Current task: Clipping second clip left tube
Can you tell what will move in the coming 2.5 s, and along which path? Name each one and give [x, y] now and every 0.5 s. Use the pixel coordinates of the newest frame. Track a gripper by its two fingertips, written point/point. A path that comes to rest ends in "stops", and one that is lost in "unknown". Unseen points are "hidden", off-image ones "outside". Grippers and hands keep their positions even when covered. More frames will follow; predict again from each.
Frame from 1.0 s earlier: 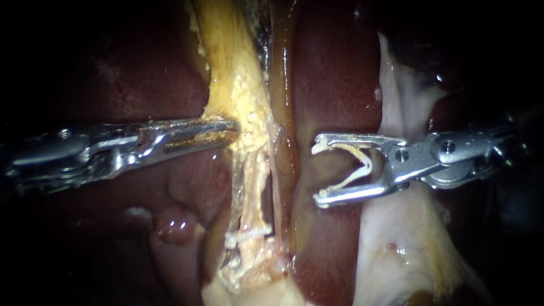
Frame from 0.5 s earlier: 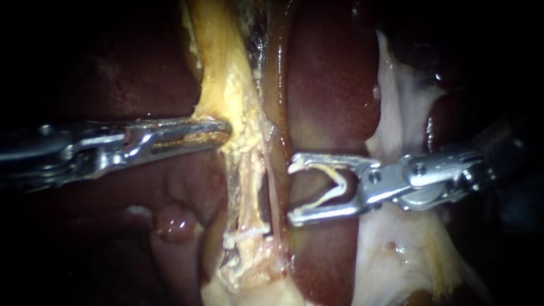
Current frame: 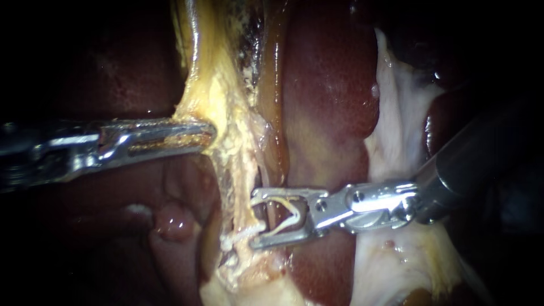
white surgical clip: [280, 217] [253, 234] [235, 234] [226, 235] stops
right gripper: [254, 193]/[252, 244] [233, 210]/[229, 265] [214, 213]/[210, 262] [201, 215]/[201, 263] [196, 223]/[198, 265] [196, 235]/[198, 247]

